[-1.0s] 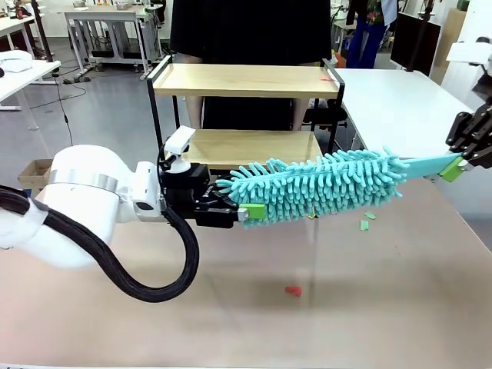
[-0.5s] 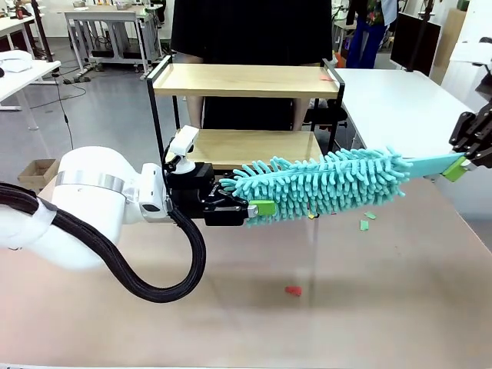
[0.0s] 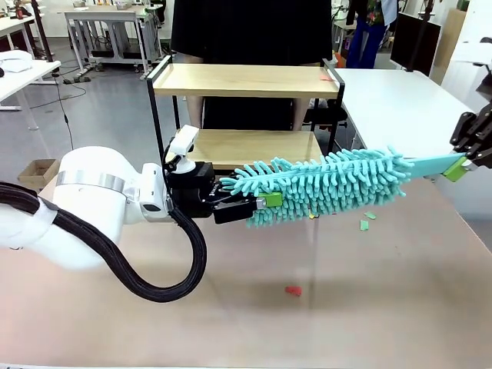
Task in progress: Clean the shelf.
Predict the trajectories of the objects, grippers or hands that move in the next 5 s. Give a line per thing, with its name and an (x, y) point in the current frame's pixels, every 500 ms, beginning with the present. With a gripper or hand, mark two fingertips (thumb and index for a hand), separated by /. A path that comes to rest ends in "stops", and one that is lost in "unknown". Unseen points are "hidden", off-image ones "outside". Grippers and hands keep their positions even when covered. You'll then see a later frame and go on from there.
turquoise microfiber duster: (347, 183) (347, 182) (348, 184) (348, 185) (348, 186) (318, 143) (242, 37) (170, 55) (98, 74) (41, 93) (48, 113)
robot's left gripper: (286, 195)/(286, 194) (285, 192)/(285, 188) (285, 193)/(285, 188) (285, 194)/(285, 189) (285, 194)/(285, 189) (276, 175)/(276, 170) (194, 53)/(192, 50) outside (2, 42)/outside (25, 113)/(19, 113) (30, 125)/(24, 125)
robot's right gripper: (442, 175)/(446, 178) (443, 176)/(447, 179) (438, 163)/(465, 180) (461, 104)/outside outside outside stops

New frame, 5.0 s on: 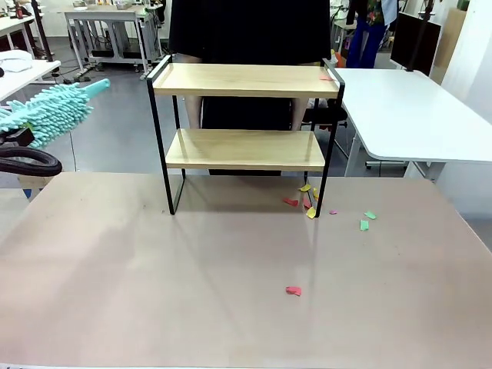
turquoise microfiber duster: (48, 113) (42, 113) (42, 113) (44, 113) (46, 113) (47, 115) (50, 117) (55, 119) (57, 123) (55, 128) (102, 131)
hand on the left: outside outside outside outside (78, 88)/(87, 104) (80, 90)/(89, 105) (84, 92)/(93, 105) (90, 92)/(99, 106) (94, 95)/(102, 108) (94, 101)/(101, 111) (96, 115)/(99, 118)
robot's left gripper: (30, 125)/(24, 125) (27, 126)/(21, 126) (27, 126)/(21, 126) (27, 126)/(21, 126) (28, 126)/(22, 126) (33, 127)/(16, 127) (21, 124)/outside outside outside outside outside

